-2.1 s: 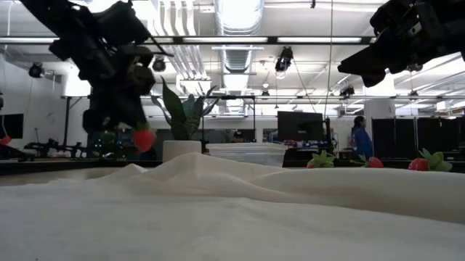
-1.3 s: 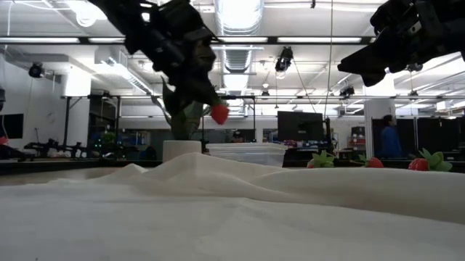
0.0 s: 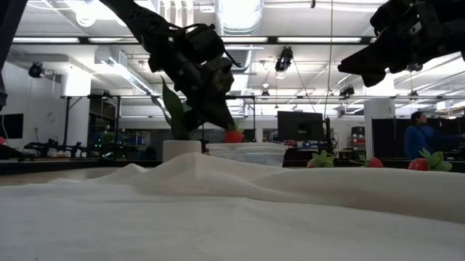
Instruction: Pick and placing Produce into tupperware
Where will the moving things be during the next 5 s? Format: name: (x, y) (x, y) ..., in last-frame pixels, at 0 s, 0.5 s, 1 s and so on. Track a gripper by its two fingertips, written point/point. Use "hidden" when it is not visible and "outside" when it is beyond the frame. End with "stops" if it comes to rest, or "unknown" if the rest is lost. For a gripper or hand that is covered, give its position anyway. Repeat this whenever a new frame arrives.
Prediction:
red strawberry: (233, 136) (235, 136) (235, 137) (243, 156) (245, 159) stops
robot's left gripper: (232, 130)/(232, 130) (234, 130)/(234, 130) (234, 130)/(234, 130) (235, 128)/(236, 127) (246, 110)/(249, 105) (208, 48)/(209, 43) (164, 48)/(163, 42) (162, 48)/(160, 42) (166, 58)/(164, 52) (167, 62)/(165, 57) (167, 63)/(166, 57)
robot's right gripper: (341, 65)/(338, 68) (341, 65)/(338, 68) (341, 65)/(338, 69) (341, 65)/(338, 69) (341, 65)/(338, 69) (341, 65)/(338, 69) (338, 62)/(335, 64) (344, 94)/(343, 95) (349, 137)/(348, 137) (353, 150)/(351, 149) (353, 166)/(351, 163)

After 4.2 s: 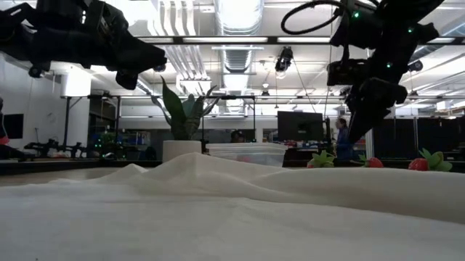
red strawberry: (372, 165) (376, 165) (381, 165) (385, 165) stops
robot's right gripper: (349, 143)/(348, 143) (355, 157)/(353, 156) (354, 167)/(351, 165) (354, 147)/(350, 146) (360, 151)/(356, 150) (367, 164)/(363, 162) (368, 164)/(363, 162) (371, 159)/(366, 157) (373, 159)/(368, 158) stops

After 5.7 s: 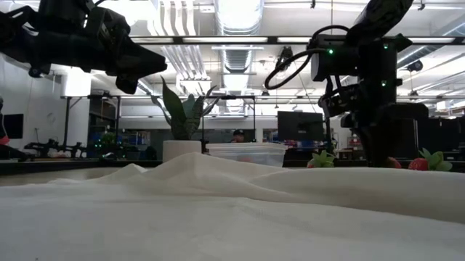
red strawberry: (390, 165) (392, 165) (344, 143) (296, 120) (275, 131) (261, 149) (253, 160) stops
robot's right gripper: (376, 169)/(373, 169) (373, 167)/(373, 167) (345, 145)/(345, 145) (284, 107)/(284, 107) (249, 130)/(249, 130) (244, 138)/(244, 138) (248, 129)/(247, 129) (292, 95)/(291, 97) (317, 109)/(315, 112) (327, 147)/(323, 151) (326, 173)/(323, 172)

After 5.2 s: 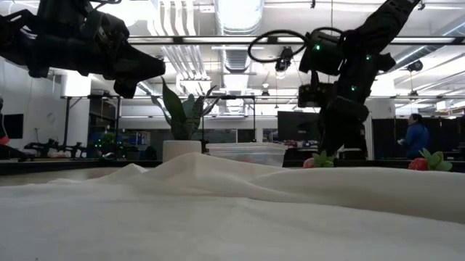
round pink fruit: (312, 165) (311, 165) (310, 165) (310, 165) (310, 165) (310, 165) (310, 165) (310, 165) (309, 164) (298, 148) (278, 130)
robot's right gripper: (320, 162)/(317, 162) (311, 154)/(308, 154) (312, 155)/(309, 155) (310, 154)/(308, 155) (311, 159)/(310, 159) (309, 175)/(307, 173) (311, 172)/(309, 170) (310, 172)/(308, 171) (310, 172)/(309, 172) (297, 154)/(296, 154) (269, 117)/(269, 118)

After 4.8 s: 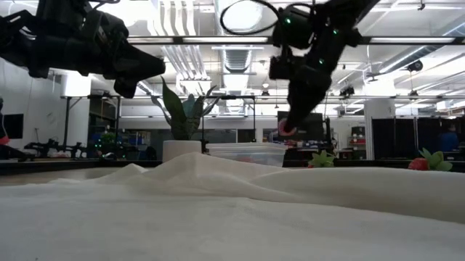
round pink fruit: (287, 128) (264, 134) (259, 146) (262, 162) stops
robot's right gripper: (286, 131)/(285, 131) (258, 131)/(258, 131) (257, 142)/(257, 142) (257, 142)/(257, 142) (286, 101)/(283, 105) (325, 69)/(322, 78) (335, 117)/(338, 119) (327, 128)/(330, 128) (329, 144)/(337, 142) (325, 148)/(335, 146) (320, 150)/(330, 148)

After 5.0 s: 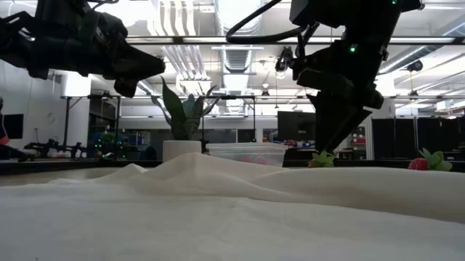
leafy red strawberry: (320, 164) (320, 164) (320, 164) (320, 165) (320, 166) (310, 165) (301, 164) (296, 164) stops
robot's right gripper: (320, 149)/(330, 148) (313, 156)/(323, 154) (311, 160)/(321, 159) (312, 166)/(321, 165) (315, 169)/(323, 168) (316, 168)/(321, 167) (320, 169)/(322, 169) (319, 167)/(320, 167) (307, 161)/(314, 161) (302, 161)/(309, 160) (300, 161)/(306, 161)

